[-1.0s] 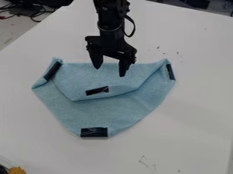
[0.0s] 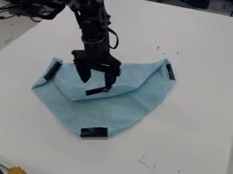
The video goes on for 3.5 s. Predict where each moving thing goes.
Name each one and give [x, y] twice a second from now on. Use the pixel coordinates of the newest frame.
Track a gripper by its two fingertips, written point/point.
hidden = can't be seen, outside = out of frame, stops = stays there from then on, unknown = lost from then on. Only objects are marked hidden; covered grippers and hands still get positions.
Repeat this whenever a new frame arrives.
light blue cloth with black tape: [103, 93] [103, 93] [103, 92] [103, 91] [102, 85] [101, 78] [105, 72] [105, 76]
robot gripper: [85, 82]/[108, 90] [86, 93]/[107, 98] [91, 95]/[106, 98] [96, 93]/[103, 95] [98, 63]/[103, 64] [99, 26]/[104, 27] [101, 17]/[107, 19] [92, 27]/[103, 30]

